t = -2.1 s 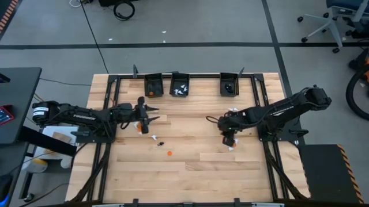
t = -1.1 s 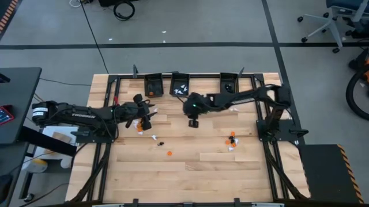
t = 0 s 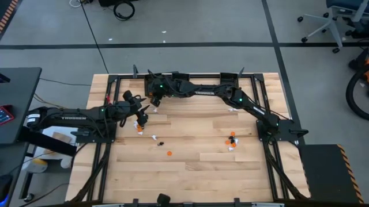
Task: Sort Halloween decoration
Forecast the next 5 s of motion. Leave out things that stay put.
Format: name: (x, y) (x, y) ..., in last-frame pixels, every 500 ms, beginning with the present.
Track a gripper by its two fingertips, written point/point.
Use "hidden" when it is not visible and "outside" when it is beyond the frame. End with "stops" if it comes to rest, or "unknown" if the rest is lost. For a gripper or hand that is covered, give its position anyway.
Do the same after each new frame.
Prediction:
robot's right gripper: (151, 92)/(153, 89) (152, 89)/(154, 86) (152, 92)/(155, 88) (149, 91)/(153, 86) (149, 88)/(152, 82) (155, 95)/(157, 88) (159, 104)/(160, 98) (165, 116)/(166, 109) (172, 122)/(173, 116) (177, 132)/(177, 126) (176, 146)/(175, 140)

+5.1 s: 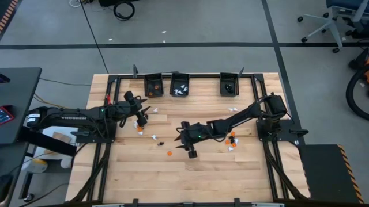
small black figurine: (161, 144) (161, 144) (161, 144) (161, 144) (161, 144) (161, 144) (161, 144) (165, 138) (173, 128) (188, 115) (206, 103)
robot's left gripper: (148, 101)/(150, 106) (153, 109)/(154, 116) (158, 131)/(156, 138) (162, 138)/(160, 144) (163, 140)/(162, 147) (162, 142)/(162, 146) (162, 144)/(161, 144) (165, 140)/(165, 141) (172, 127)/(172, 128) (190, 115)/(190, 116) (206, 102)/(206, 103)
robot's right gripper: (176, 148)/(175, 141) (176, 148)/(174, 140) (191, 127)/(191, 119) (197, 119)/(200, 111) (198, 119)/(201, 112) (198, 120)/(200, 112) (198, 120)/(200, 113) (201, 117)/(204, 109) (209, 111)/(213, 104) (220, 102)/(227, 97) (224, 100)/(232, 96)

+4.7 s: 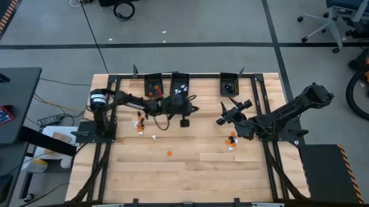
small black figurine: (197, 109) (213, 100) (222, 94) (225, 91) (228, 88) (229, 88) stops
robot's left gripper: (197, 108)/(197, 109) (212, 100)/(212, 100) (222, 93)/(223, 94) (226, 89)/(226, 89) (224, 88)/(224, 88) (224, 87)/(225, 90) (222, 83)/(223, 88) (217, 88)/(217, 90) (191, 102)/(191, 103) (175, 116)/(175, 117) (170, 116)/(170, 117)
robot's right gripper: (221, 101)/(229, 96) (225, 100)/(232, 96) (225, 101)/(231, 97) (226, 102)/(232, 98) (226, 102)/(232, 98) (226, 102)/(232, 98) (225, 104)/(231, 100) (224, 110)/(230, 105) (212, 118)/(216, 112) (209, 116)/(212, 111) (198, 122)/(200, 116)

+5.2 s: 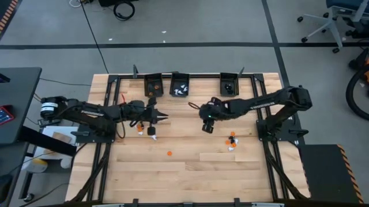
robot's right gripper: (203, 118)/(205, 112) (224, 115)/(227, 110) (229, 112)/(234, 107) (235, 114)/(239, 108) (234, 112)/(238, 107) (234, 113)/(235, 112) (228, 116)/(229, 114) (206, 111)/(207, 108) (181, 98)/(182, 96) (179, 93)/(180, 91) (180, 92)/(181, 87)

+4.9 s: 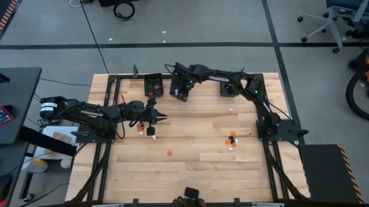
robot's right gripper: (180, 94)/(181, 89) (193, 105)/(194, 100) (219, 117)/(221, 112) (233, 127)/(235, 122) (233, 133)/(236, 129) (233, 136)/(239, 131) (230, 135)/(236, 130) (231, 136)/(236, 133) (231, 136)/(234, 134) (221, 134)/(224, 131) (202, 125)/(204, 122)

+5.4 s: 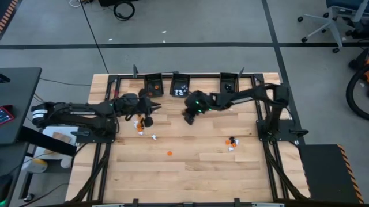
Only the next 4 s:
small orange pumpkin: hidden (157, 95) (152, 90) hidden (152, 86) stops
robot's left gripper: (161, 105)/(161, 106) (153, 100)/(153, 101) (152, 100)/(153, 101) (152, 100)/(153, 100) (152, 100)/(153, 100) (152, 103)/(152, 104) (154, 107)/(155, 108) (158, 108)/(159, 109) (159, 108)/(159, 109)
robot's right gripper: (182, 114)/(183, 111) (156, 97)/(158, 94) (151, 91)/(153, 88) (154, 91)/(156, 88) (152, 92)/(156, 88) (156, 95)/(159, 89) (177, 120)/(179, 114) (223, 139)/(224, 132) (236, 143)/(238, 135)

